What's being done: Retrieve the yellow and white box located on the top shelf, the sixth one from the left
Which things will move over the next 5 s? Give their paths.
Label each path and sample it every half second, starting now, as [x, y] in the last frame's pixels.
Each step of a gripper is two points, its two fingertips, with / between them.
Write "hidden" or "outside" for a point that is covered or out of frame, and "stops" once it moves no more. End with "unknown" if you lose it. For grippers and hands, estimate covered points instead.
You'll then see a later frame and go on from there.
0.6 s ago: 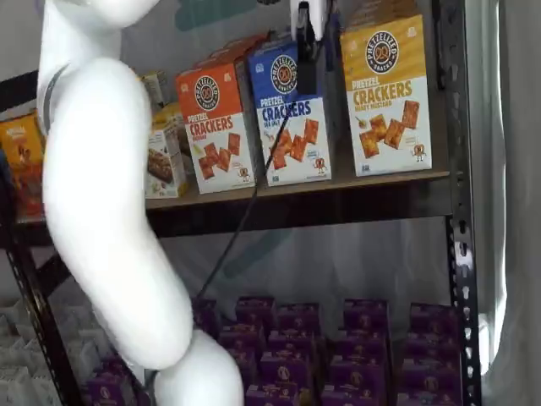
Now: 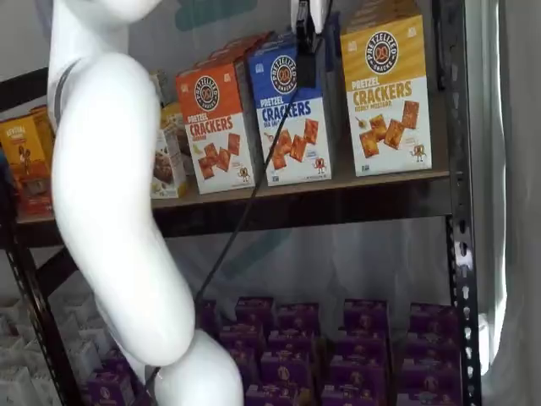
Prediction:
gripper: [305, 83]/[315, 63] [305, 56]/[315, 34] [311, 48]/[320, 25] [318, 49]/[327, 25] [330, 51]/[338, 23] [347, 56]/[353, 27] [357, 63]/[361, 39] [357, 63]/[362, 40] [357, 62]/[361, 44] stops

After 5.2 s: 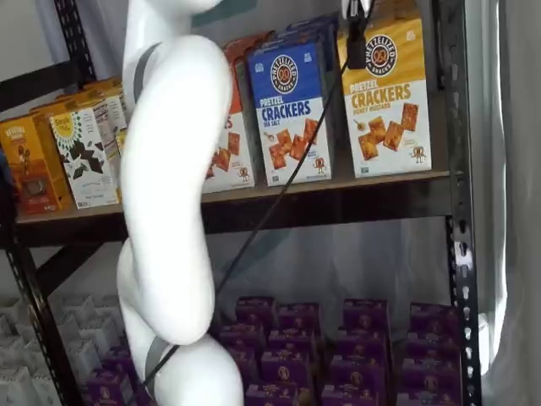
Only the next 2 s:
yellow and white pretzel crackers box: [386, 100] [371, 109] [355, 118] [334, 144] [319, 165]
gripper: [357, 62]/[360, 48] [346, 64]/[350, 48] [323, 77]/[329, 61] [301, 106]/[308, 90] [285, 125]/[293, 108]

